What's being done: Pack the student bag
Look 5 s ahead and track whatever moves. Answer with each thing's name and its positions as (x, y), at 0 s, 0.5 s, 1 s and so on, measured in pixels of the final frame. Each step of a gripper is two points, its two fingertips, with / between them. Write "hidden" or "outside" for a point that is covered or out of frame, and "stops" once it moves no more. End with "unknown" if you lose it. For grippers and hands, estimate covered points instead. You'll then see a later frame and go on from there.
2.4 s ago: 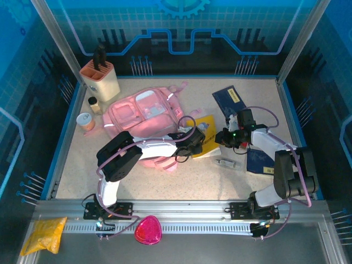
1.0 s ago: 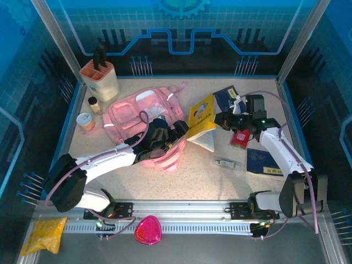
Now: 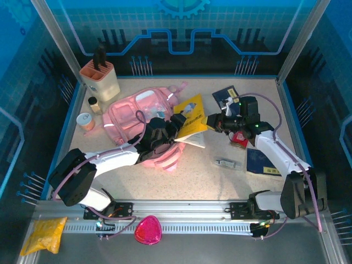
yellow book: (191, 119) (190, 117) (192, 118) (193, 119) (194, 119) (198, 116) (198, 116) (198, 115) (204, 114) (208, 114) (209, 114)
robot's left gripper: (182, 129)/(186, 118) (182, 126)/(186, 118) (183, 128)/(187, 118) (183, 127)/(184, 124) (184, 124)/(185, 123) (189, 120)/(190, 119) (186, 118)/(187, 117) (184, 122)/(185, 121) (170, 128)/(180, 127) (157, 132)/(171, 138) (160, 133)/(170, 139)
robot's right gripper: (203, 122)/(203, 122) (205, 124)/(205, 124) (207, 125)/(207, 125) (208, 125)/(208, 125) (207, 123)/(212, 128) (202, 123)/(208, 132) (199, 119)/(203, 127) (202, 125)/(203, 126) (210, 124)/(211, 125) (213, 125)/(214, 126) (215, 125)/(216, 126)

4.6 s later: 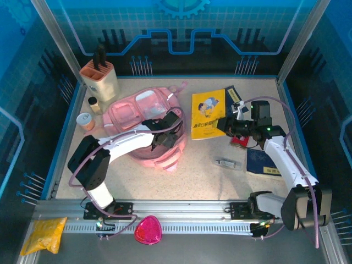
pink backpack: (147, 125) (147, 125) (148, 126) (153, 126) (161, 128) (162, 129) (162, 129) (161, 129) (160, 129) (158, 129) (154, 131)
yellow book: (208, 114) (210, 114) (211, 116) (208, 125) (193, 138) (176, 133) (168, 126) (167, 125) (165, 124) (164, 123) (162, 124)
robot's left gripper: (157, 133)/(170, 139) (160, 133)/(168, 139) (165, 133)/(166, 134) (164, 117)/(165, 117) (170, 107)/(171, 107) (172, 108)/(173, 108) (172, 108)/(172, 108) (171, 107)/(171, 108) (167, 107)/(168, 108) (163, 111)/(164, 112) (159, 123)/(159, 123)
robot's right gripper: (214, 125)/(215, 126) (215, 125)/(216, 126) (216, 126)/(217, 127) (215, 133)/(216, 134) (198, 148)/(199, 148) (179, 140)/(180, 140) (175, 135)/(181, 137) (180, 147)/(184, 147) (178, 136)/(179, 136) (180, 138)/(185, 137) (197, 139)/(208, 138)

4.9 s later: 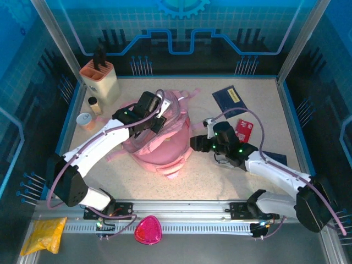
dark blue book: (230, 102) (230, 102) (230, 102) (230, 102) (230, 102) (227, 105) (219, 114) (214, 118) (209, 123) stops
small red box: (242, 134) (242, 134) (242, 134) (242, 134) (242, 134) (241, 136) (237, 143) (236, 146) stops
robot's left gripper: (159, 119)/(160, 119) (160, 132)/(163, 134) (166, 131)/(177, 133) (175, 133)/(190, 133) (174, 133)/(191, 131) (174, 133)/(191, 132) (171, 134)/(189, 133) (169, 134)/(187, 132) (175, 138)/(192, 135) (179, 137)/(197, 135) (187, 138)/(203, 135)
robot's right gripper: (191, 140)/(200, 138) (212, 135)/(227, 137) (215, 118)/(229, 124) (217, 103)/(230, 111) (214, 105)/(228, 113) (212, 108)/(226, 116) (201, 120)/(215, 127) (194, 130)/(208, 137) (207, 124)/(222, 132) (206, 139)/(221, 146) (217, 120)/(231, 129)

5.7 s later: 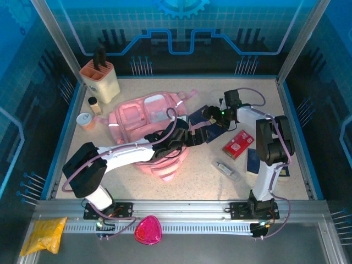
dark blue book: (207, 124) (211, 129) (212, 131) (212, 131) (210, 130) (208, 129) (207, 130) (207, 128) (208, 126) (210, 121) (210, 119)
robot's left gripper: (188, 138)/(204, 135) (192, 140)/(204, 136) (201, 134)/(210, 132) (200, 136)/(205, 135) (200, 138)/(202, 137) (199, 138)/(201, 138) (199, 138)/(201, 138) (199, 138)/(201, 138) (190, 128)/(199, 126) (191, 130)/(205, 122) (194, 125)/(204, 116)
robot's right gripper: (204, 117)/(217, 123) (208, 130)/(219, 136) (218, 129)/(227, 134) (216, 132)/(224, 136) (214, 131)/(222, 135) (215, 128)/(220, 132) (216, 132)/(219, 134) (218, 133)/(218, 133) (219, 127)/(219, 127) (221, 121)/(221, 121) (221, 122)/(221, 122)

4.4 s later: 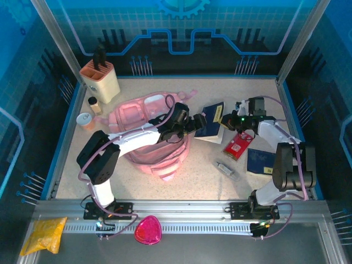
dark blue book: (210, 122) (210, 119) (209, 119) (208, 117) (206, 114) (203, 113) (200, 113) (204, 119) (207, 126) (209, 138) (206, 139)
robot's left gripper: (190, 129)/(203, 123) (192, 126)/(204, 116) (194, 125)/(199, 120) (197, 118)/(198, 118) (196, 113)/(196, 112) (191, 114)/(192, 113) (187, 116)/(188, 115) (178, 121)/(186, 118) (159, 133)/(173, 135) (164, 137)/(176, 145) (167, 139)/(172, 144)
robot's right gripper: (220, 122)/(220, 122) (221, 120)/(221, 120) (220, 123)/(220, 123) (220, 124)/(220, 124) (216, 120)/(222, 129) (208, 113)/(209, 122) (206, 115)/(207, 118) (209, 118)/(209, 118) (215, 133)/(216, 133) (216, 142)/(217, 142) (216, 143)/(216, 143)

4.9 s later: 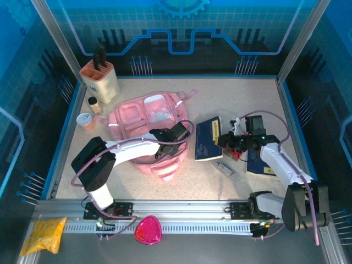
dark blue book: (209, 139) (193, 138) (177, 138) (164, 136) (163, 130) (161, 126) hidden hidden hidden hidden hidden
robot's left gripper: (165, 139)/(172, 145) (168, 133)/(169, 134) (161, 111)/(162, 112) (164, 108)/(164, 108) (163, 107)/(164, 108) (164, 107)/(165, 108) (163, 107)/(164, 108) (163, 116)/(164, 117) (165, 122)/(175, 128) (175, 134)/(192, 140) (186, 138)/(203, 143)
robot's right gripper: (216, 143)/(216, 143) (217, 143)/(218, 143) (197, 146)/(197, 146) (169, 135)/(169, 135) (170, 133)/(179, 135) (169, 147)/(173, 147) (165, 139)/(171, 138) (181, 141)/(191, 139) (202, 136)/(217, 136) (227, 129)/(246, 137) (251, 142)/(264, 157)

